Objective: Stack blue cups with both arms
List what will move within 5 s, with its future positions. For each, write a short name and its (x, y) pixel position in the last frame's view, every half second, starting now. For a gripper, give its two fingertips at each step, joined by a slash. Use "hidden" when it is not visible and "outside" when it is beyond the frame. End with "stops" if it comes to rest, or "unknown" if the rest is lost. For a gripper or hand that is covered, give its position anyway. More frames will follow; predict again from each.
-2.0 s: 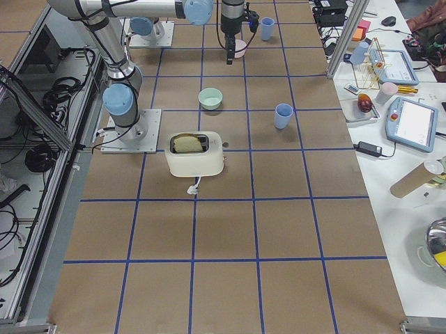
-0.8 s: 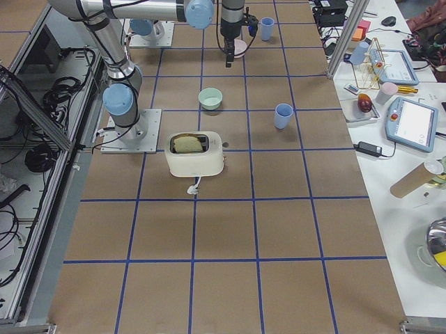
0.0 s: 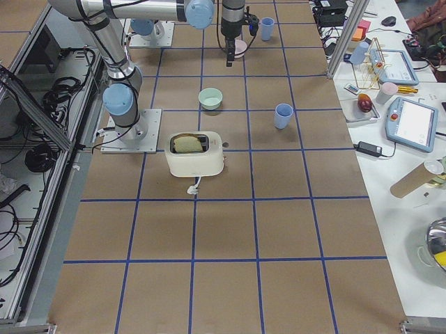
blue cup: (267, 29) (267, 29) (268, 28) (268, 28) (269, 27) hidden hidden hidden hidden (261, 67) (261, 67)
robot's left gripper: outside (267, 13)/(267, 22) (271, 23)/(270, 32) (270, 29)/(270, 32) (271, 28)/(271, 29) (272, 36)/(272, 36) (266, 55)/(266, 55) (263, 66)/(263, 66) (262, 68)/(263, 69) (263, 51)/(265, 57) (254, 7)/(257, 17)
robot's right gripper: (228, 53)/(229, 67) (228, 52)/(229, 66) (230, 52)/(232, 66) (231, 55)/(234, 69) (245, 72)/(249, 86) (268, 97)/(272, 111) (278, 105)/(282, 119) (285, 108)/(289, 122) (286, 111)/(291, 125) (283, 116)/(287, 130) (282, 122)/(284, 130)

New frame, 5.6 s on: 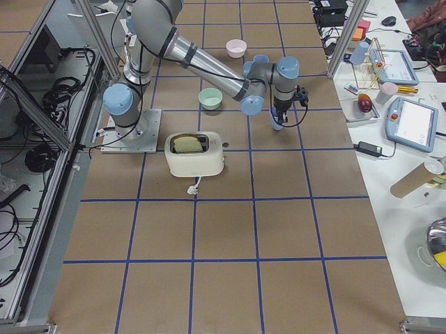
blue cup: (277, 118) (275, 101) (269, 74) (262, 47) (262, 46) (262, 48) (262, 50) (261, 53) (261, 57) stops
robot's right gripper: (280, 123)/(280, 124) (278, 110)/(278, 111) (270, 77)/(270, 77) (260, 52)/(260, 53) (260, 51)/(260, 51) (260, 53)/(260, 53) (260, 55)/(260, 55) (261, 55)/(260, 56) (262, 51)/(260, 59) (264, 41)/(261, 55) (254, 41)/(254, 55)

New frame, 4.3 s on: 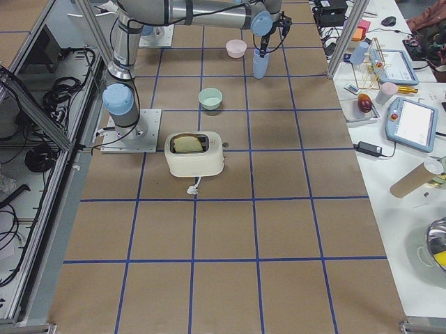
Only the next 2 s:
robot's right gripper: (265, 45)/(262, 58) (258, 40)/(257, 53) (245, 46)/(246, 59) (233, 50)/(234, 63) (232, 47)/(234, 60)

